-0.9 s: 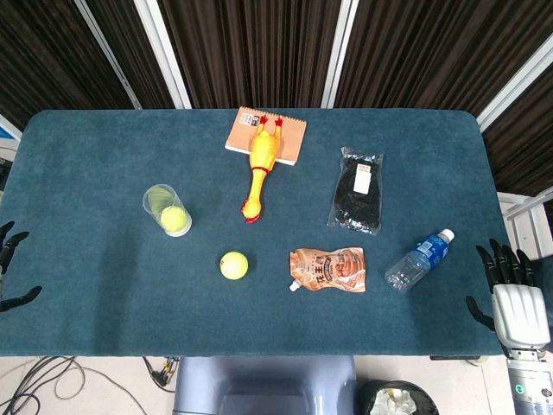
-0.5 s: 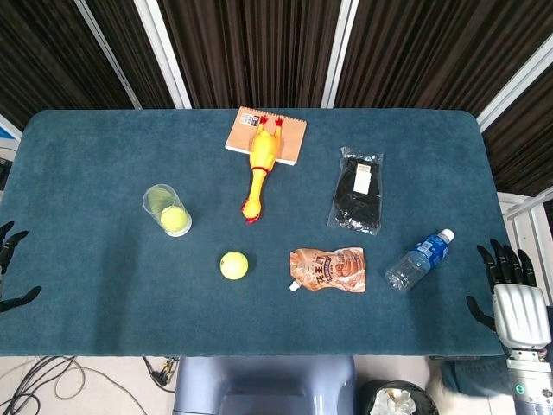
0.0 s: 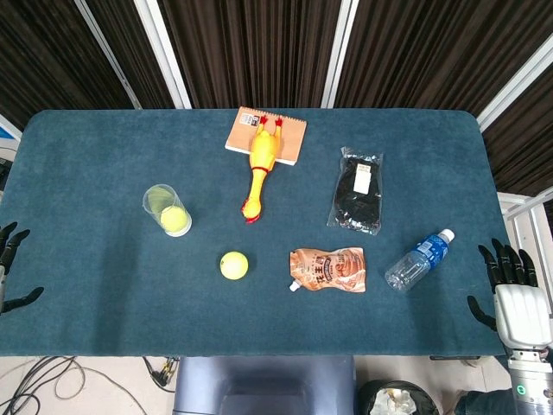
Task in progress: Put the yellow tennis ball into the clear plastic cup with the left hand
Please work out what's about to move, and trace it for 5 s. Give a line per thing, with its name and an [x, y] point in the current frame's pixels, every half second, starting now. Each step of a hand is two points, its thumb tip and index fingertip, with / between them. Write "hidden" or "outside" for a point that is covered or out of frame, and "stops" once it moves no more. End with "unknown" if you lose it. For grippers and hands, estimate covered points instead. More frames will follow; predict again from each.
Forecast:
yellow tennis ball: [234, 265] [234, 265] [234, 265] [234, 265] [234, 265] [232, 265] [228, 262] [223, 233] [184, 203] [155, 191] [153, 197]
left hand: [43, 289]/[29, 231] [87, 272]/[87, 214] [169, 264]/[192, 211] [203, 284]/[236, 239] [217, 292]/[251, 252] [219, 286]/[249, 255] [216, 276]/[242, 247] [213, 246]/[234, 215] [176, 218]/[194, 184] [149, 207]/[164, 172] [147, 211]/[159, 176]

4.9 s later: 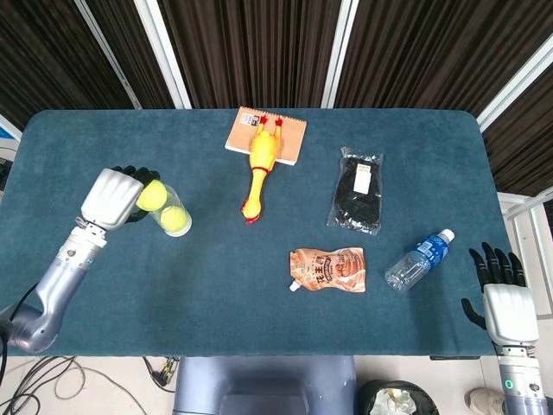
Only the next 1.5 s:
yellow tennis ball: [151, 195] [160, 205] [164, 209] [164, 208]
left hand: [147, 211]/[159, 176] [148, 211]/[159, 176] [134, 210]/[143, 165] [82, 246]/[86, 193]

